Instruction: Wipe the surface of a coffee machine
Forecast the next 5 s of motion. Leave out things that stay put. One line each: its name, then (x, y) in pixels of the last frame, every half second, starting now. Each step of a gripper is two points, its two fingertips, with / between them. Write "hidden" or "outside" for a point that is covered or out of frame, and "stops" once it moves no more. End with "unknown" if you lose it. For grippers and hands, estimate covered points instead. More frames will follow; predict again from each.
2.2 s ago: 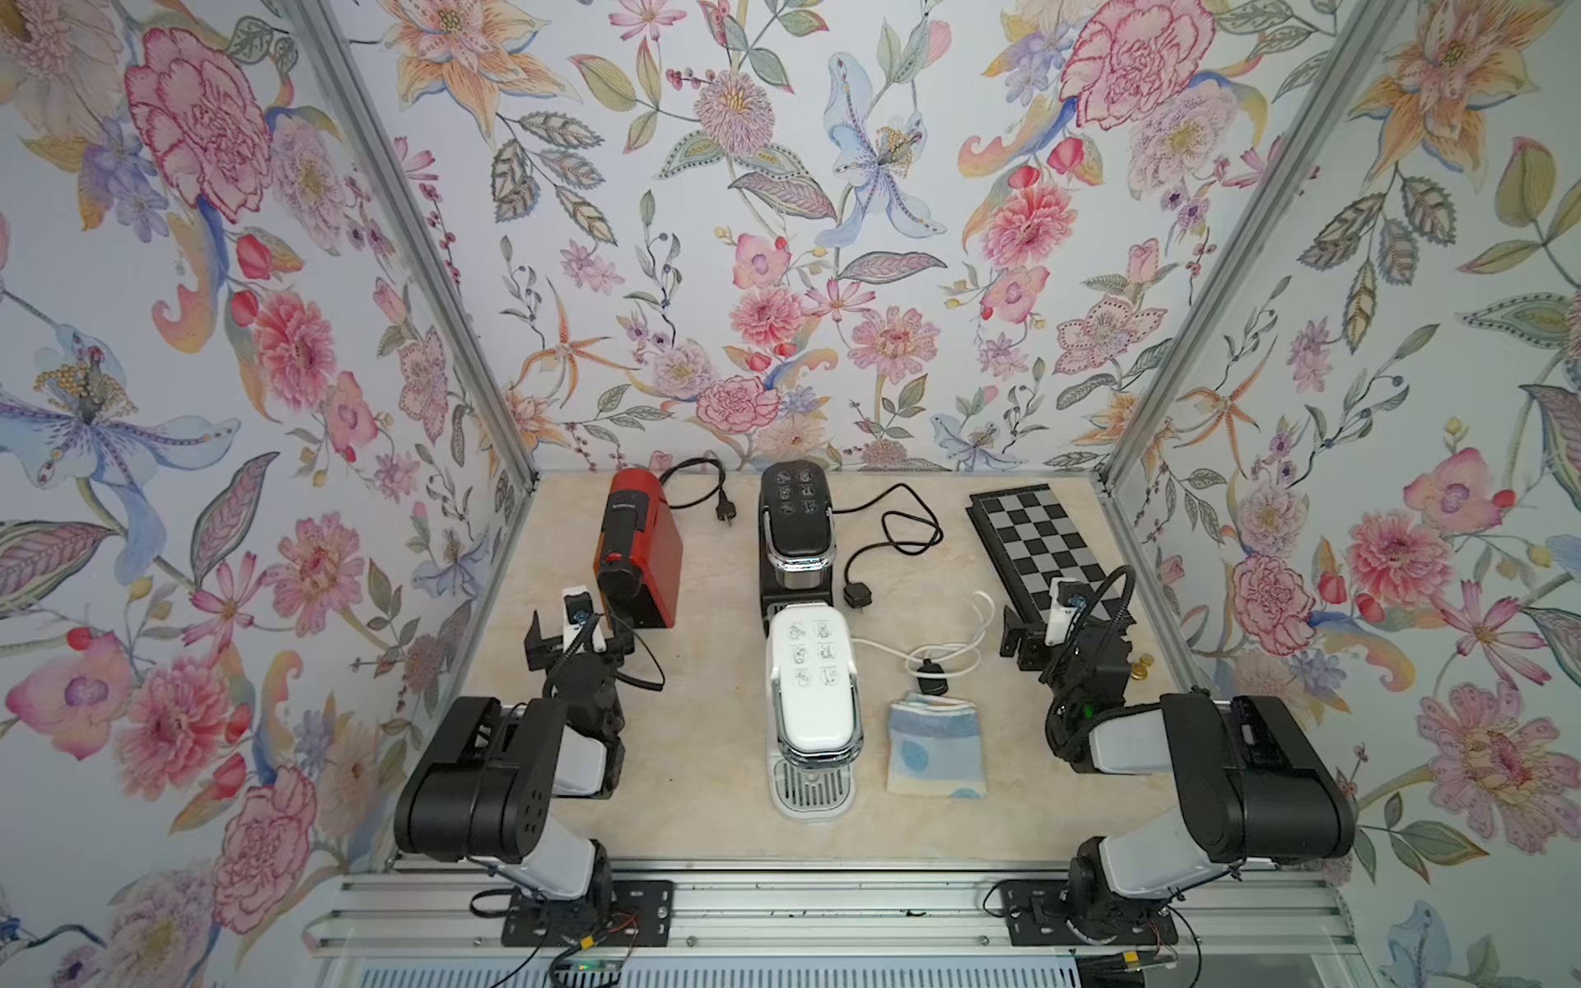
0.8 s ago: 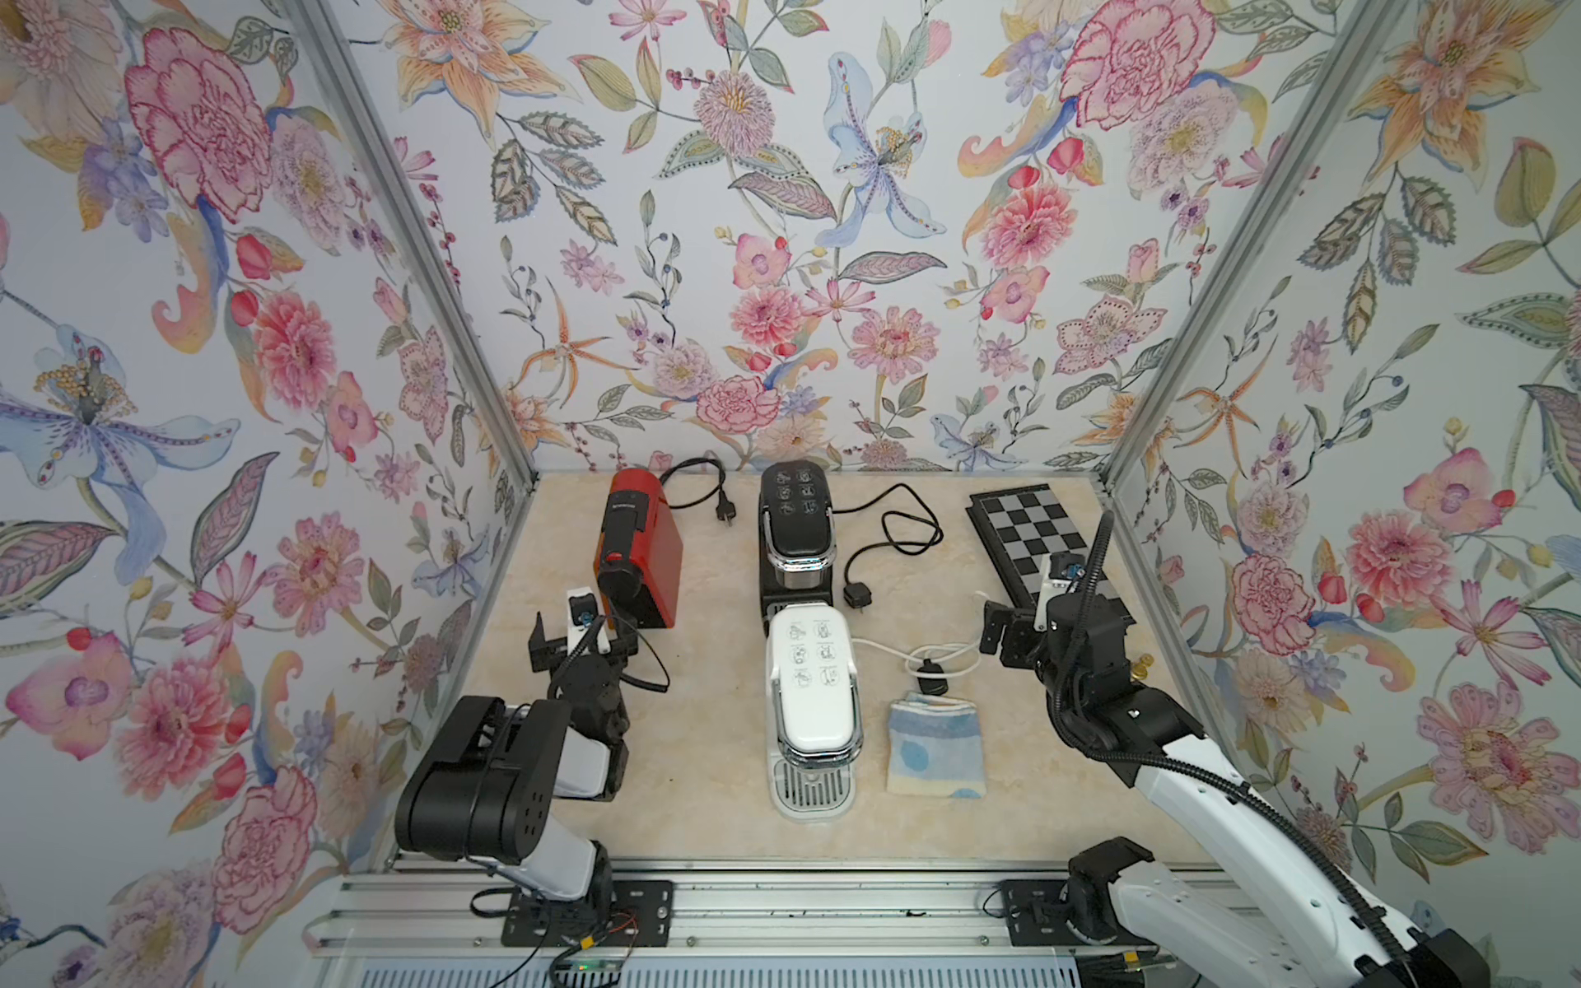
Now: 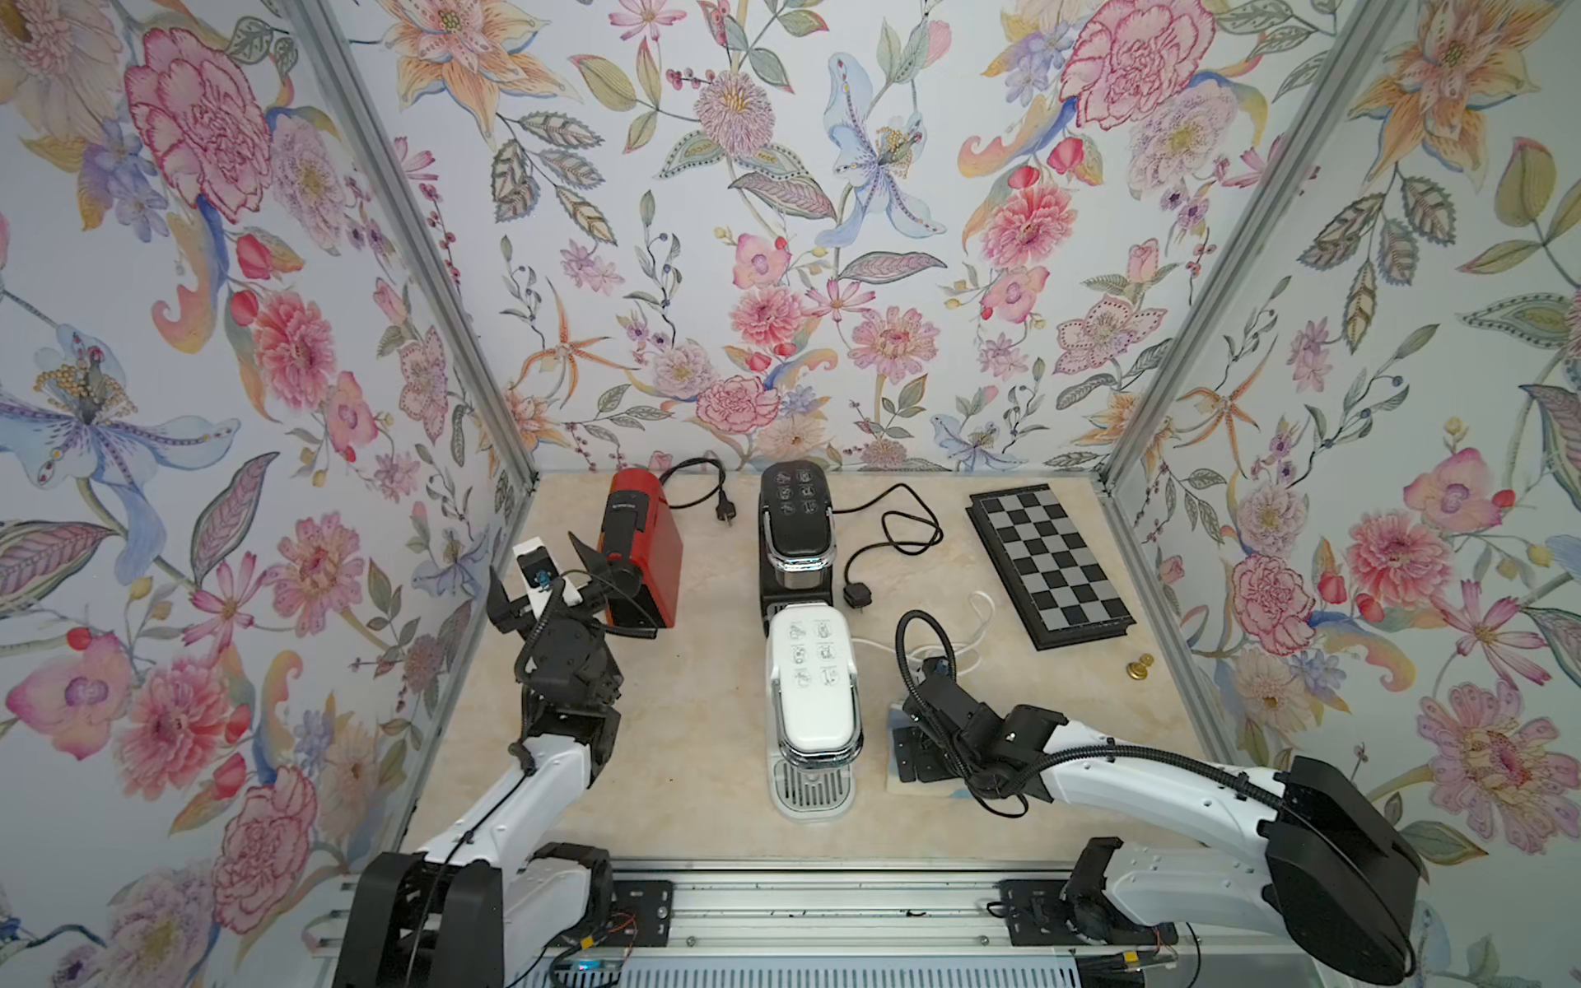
pastel patterned cloth: (936, 748) (932, 744) (909, 691) (889, 669) (873, 674) (865, 704) (832, 728) (827, 700) (828, 687) (824, 690) (808, 736)
white coffee machine: (813, 704) (813, 704) (813, 704) (813, 704) (811, 704) (808, 704) (767, 706) stops
robot's left gripper: (496, 568)/(570, 537) (534, 537)/(613, 514) (630, 548)/(707, 549) (744, 554)/(812, 583) (770, 591)/(834, 615) (756, 608)/(821, 619) (755, 600)/(819, 611) (745, 612)/(808, 626) stops
robot's right gripper: (898, 750)/(957, 742) (914, 747)/(928, 747) (917, 709)/(922, 708) (889, 667)/(891, 667) (878, 685)/(879, 685) (857, 707)/(858, 708) (825, 744)/(826, 745) (823, 689)/(825, 688) (823, 691)/(826, 690) (824, 680)/(827, 678) (799, 736)/(802, 732)

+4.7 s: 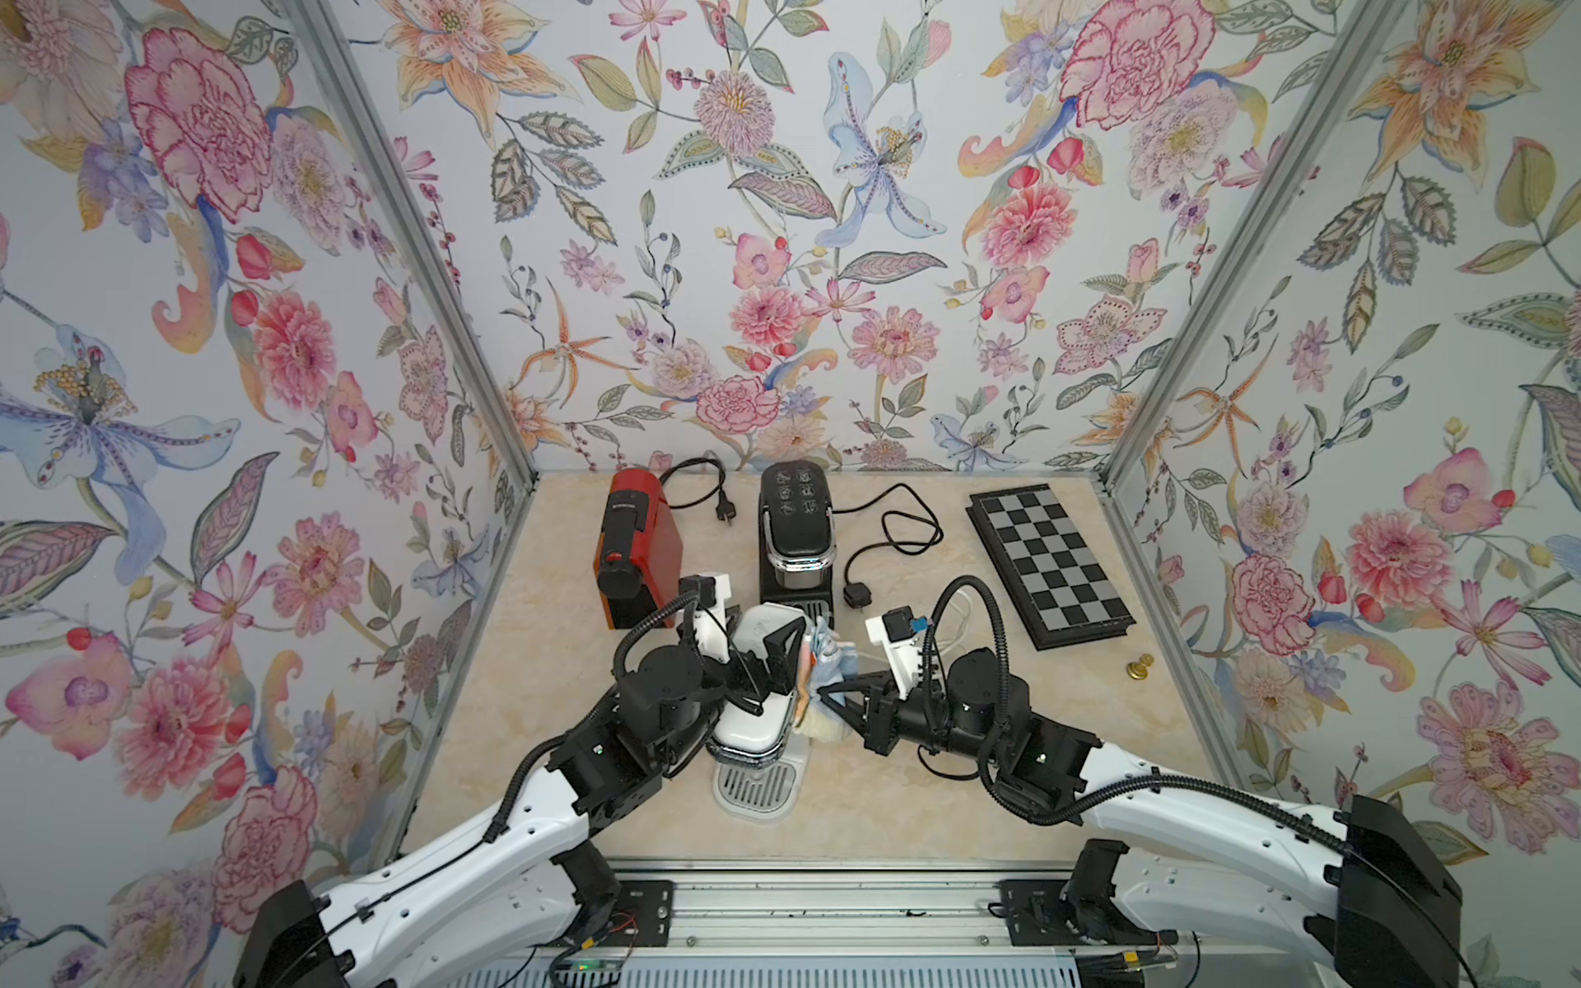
pastel patterned cloth: (820, 684) (800, 771) (818, 739) (827, 707) (830, 699) (829, 676) (827, 650) (823, 613) (837, 682) (835, 704) (830, 746)
robot's right gripper: (818, 691)/(821, 688) (790, 776)/(793, 772) (800, 768)/(804, 764) (834, 702)/(837, 700) (824, 711)/(827, 709) (819, 677)/(822, 675) (825, 654)/(828, 652) (819, 627)/(823, 625) (824, 686)/(828, 685) (824, 712)/(828, 710) (823, 759)/(828, 757)

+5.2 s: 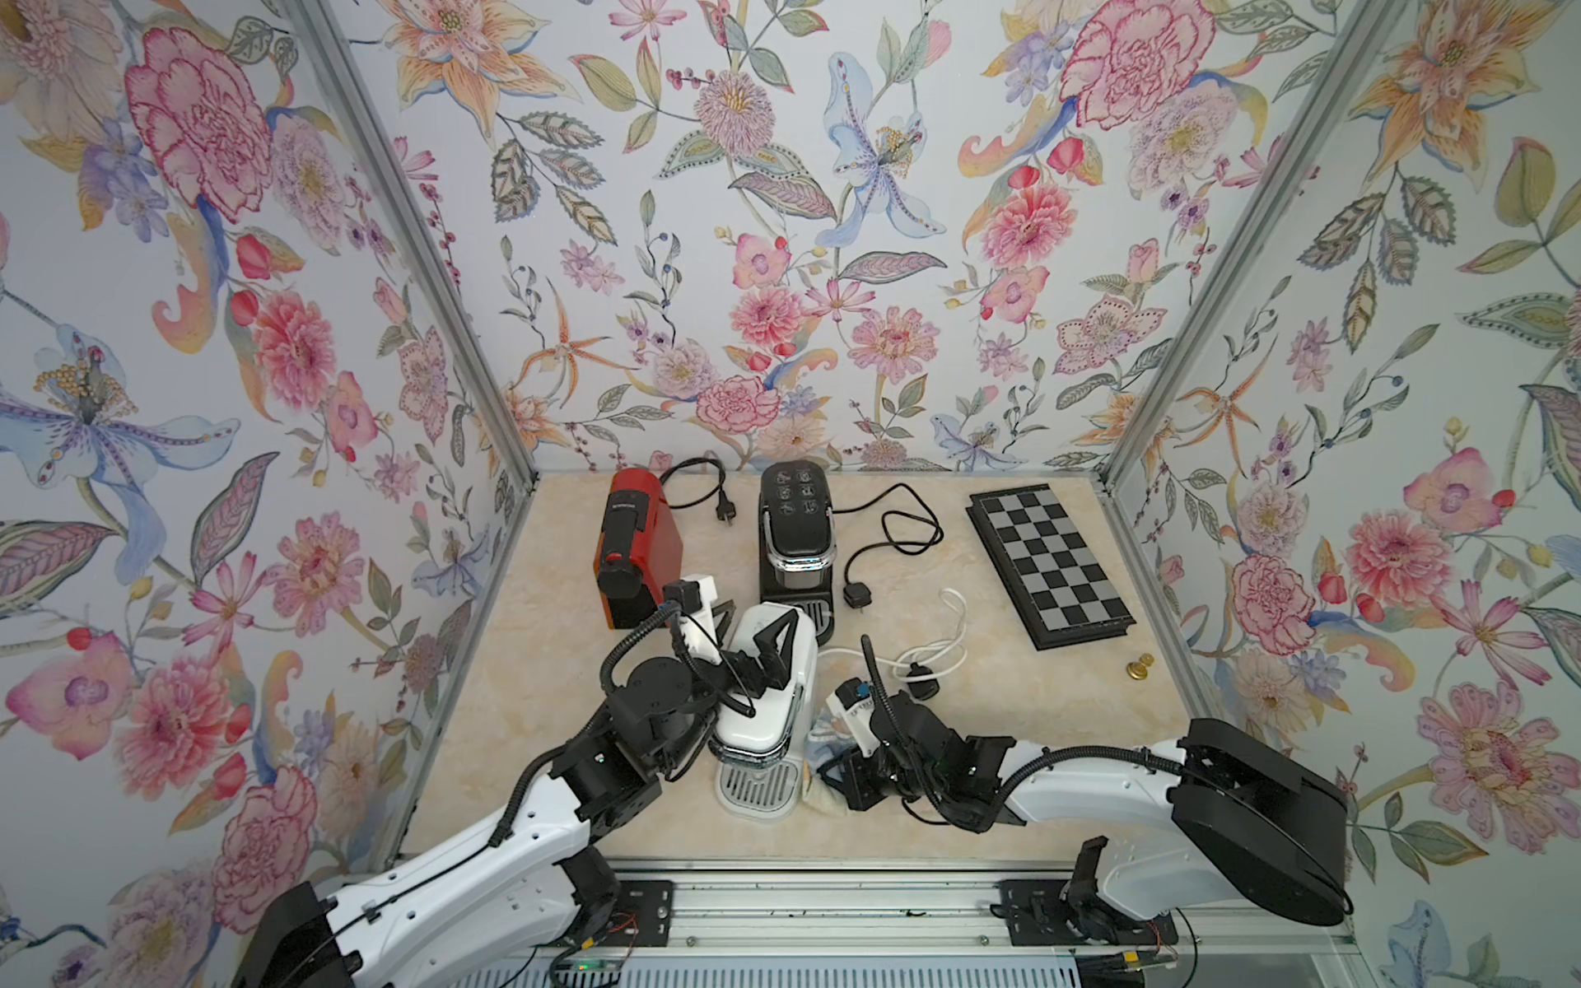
pastel patterned cloth: (827, 763) (813, 787) (815, 767) (837, 704) (827, 726) (820, 714) (790, 677) (741, 729) (752, 651) (735, 661) (718, 680)
robot's left gripper: (737, 607)/(797, 616) (731, 610)/(789, 619) (731, 611)/(790, 619) (735, 611)/(794, 621) (735, 611)/(793, 621) (729, 598)/(793, 613) (661, 545)/(729, 545) (592, 569)/(659, 551) (590, 580)/(653, 560) (579, 583)/(642, 561) (557, 590)/(619, 563)
robot's right gripper: (819, 775)/(823, 773) (802, 805)/(805, 803) (815, 787)/(818, 785) (836, 708)/(839, 705) (802, 746)/(806, 743) (826, 720)/(829, 716) (787, 670)/(791, 665) (758, 735)/(761, 729) (781, 625)/(784, 620) (742, 700)/(744, 694) (719, 665)/(721, 659)

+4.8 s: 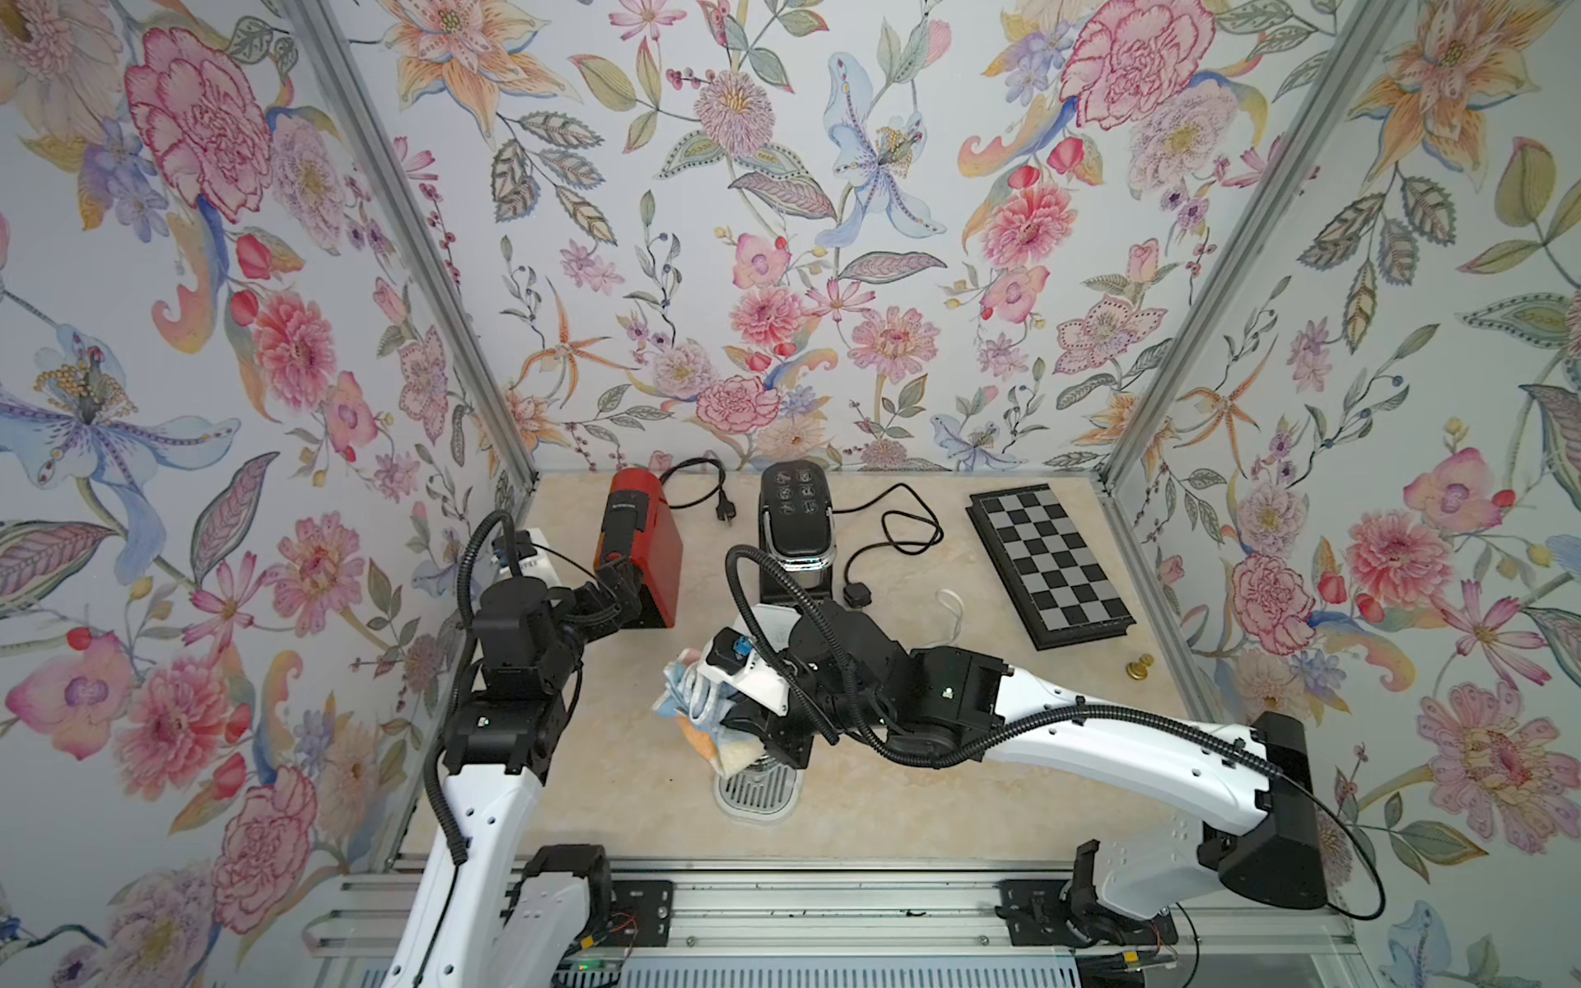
pastel patterned cloth: (707, 711) (736, 634) (756, 617) (786, 674) (823, 720) (815, 758) (803, 761) (804, 763) (805, 765) (814, 779) (791, 801)
white coffee machine: (758, 706) (758, 706) (758, 706) (758, 706) (758, 706) (758, 706) (763, 705) (774, 701) (786, 698) stops
robot's left gripper: (563, 587)/(624, 561) (550, 590)/(613, 565) (616, 571)/(674, 564) (702, 563)/(755, 570) (733, 560)/(781, 576) (749, 567)/(795, 586) (756, 579)/(801, 602) (747, 598)/(793, 619) (746, 595)/(792, 615) (744, 587)/(791, 607) (749, 573)/(797, 593)
robot's right gripper: (723, 717)/(726, 710) (742, 606)/(745, 601) (788, 616)/(792, 612) (787, 694)/(790, 688) (834, 757)/(838, 754) (811, 766)/(815, 763) (799, 758)/(804, 756) (823, 723)/(827, 721) (811, 753)/(815, 751) (831, 807)/(835, 801) (794, 815)/(795, 811)

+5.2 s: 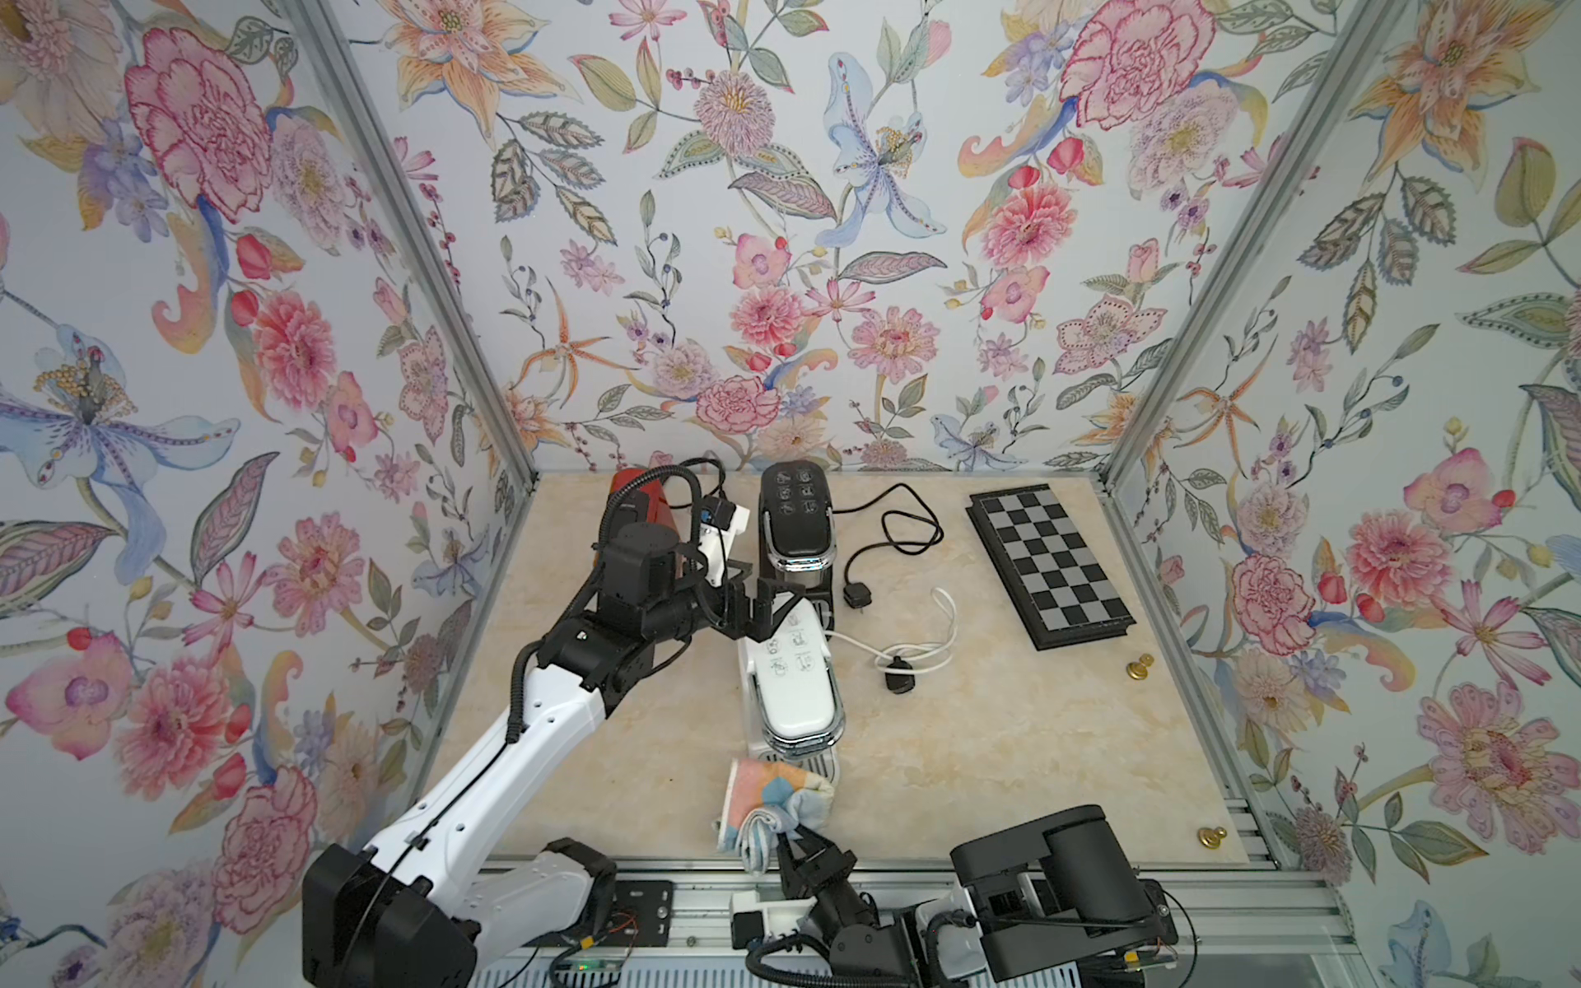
pastel patterned cloth: (771, 810) (778, 766) (768, 756) (758, 753) (765, 751) (768, 751) (772, 750) (780, 751) (779, 759) (748, 749) (738, 749)
robot's left gripper: (753, 569)/(803, 590) (771, 573)/(822, 595) (780, 568)/(831, 592) stops
robot's right gripper: (778, 820)/(779, 816) (794, 764)/(795, 760) (789, 742)/(789, 738) (782, 740)/(782, 737) (787, 737)/(787, 734) (792, 726)/(793, 723) (795, 732)/(795, 729) (797, 737)/(798, 734) (801, 760)/(802, 758) (774, 738)/(775, 735) (759, 747)/(760, 743)

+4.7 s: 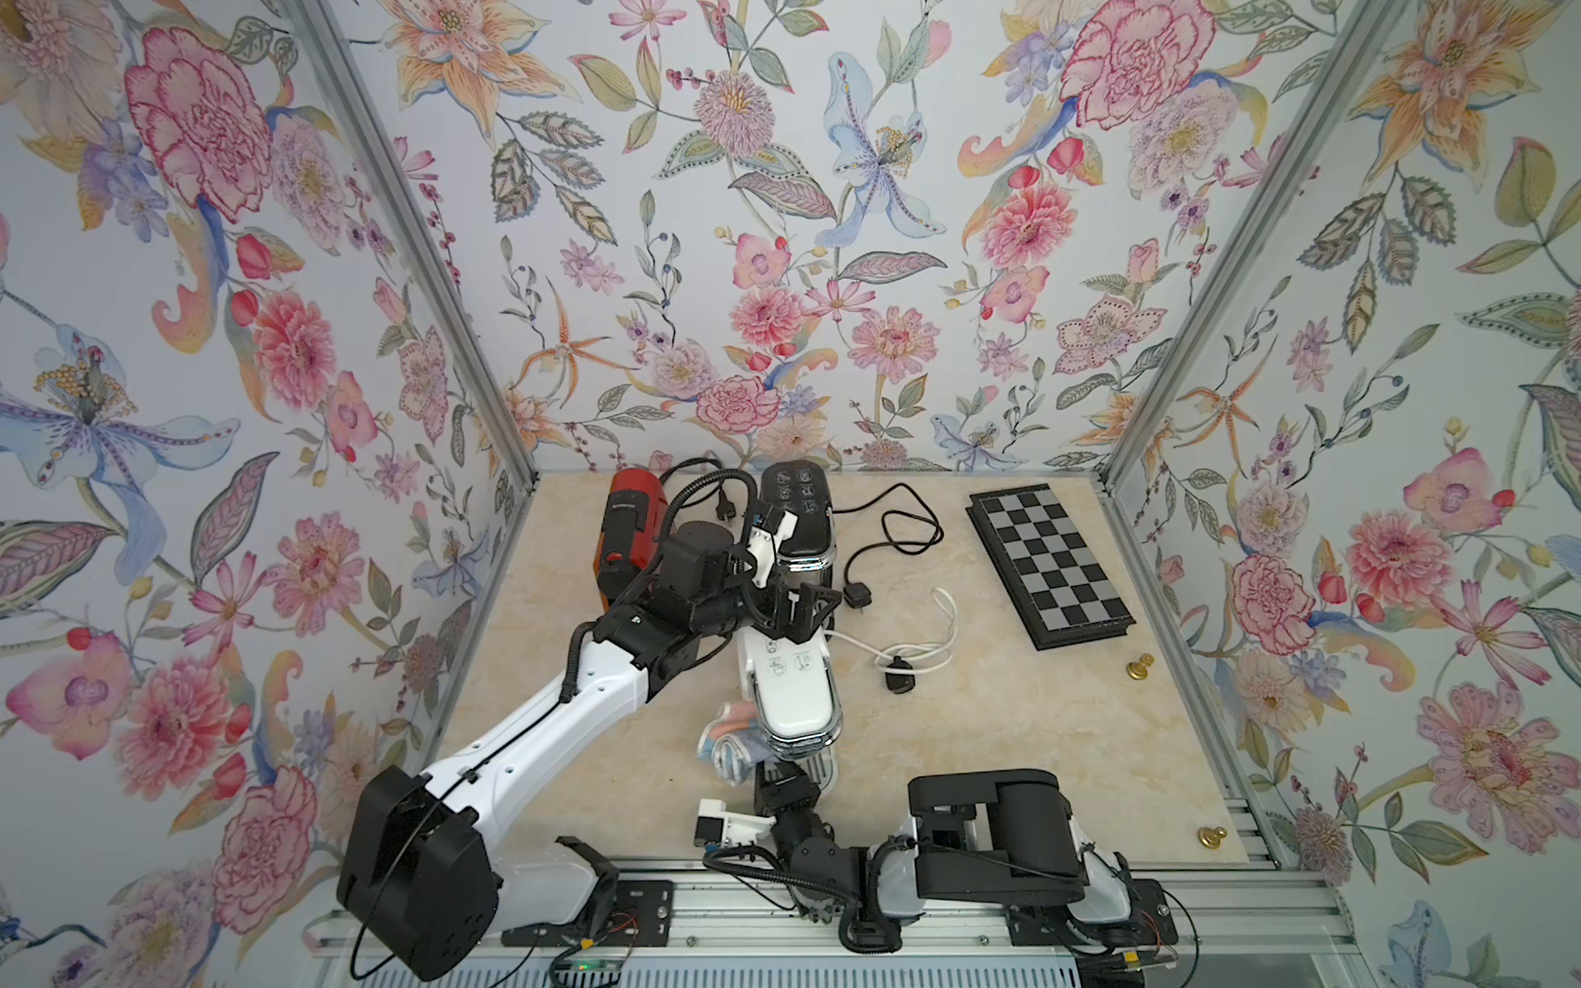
pastel patterned cloth: (736, 746) (739, 751) (781, 753) (779, 753) (802, 743) (845, 719) (834, 739) (808, 764) (789, 772) (796, 792) (816, 796)
robot's right gripper: (761, 742)/(763, 739) (763, 749)/(764, 744) (800, 750)/(800, 745) (812, 743)/(812, 738) (799, 740)/(800, 735) (841, 710)/(842, 706) (844, 740)/(844, 735) (816, 779)/(816, 773) (810, 788)/(811, 781) (825, 805)/(825, 798) (821, 811)/(821, 805)

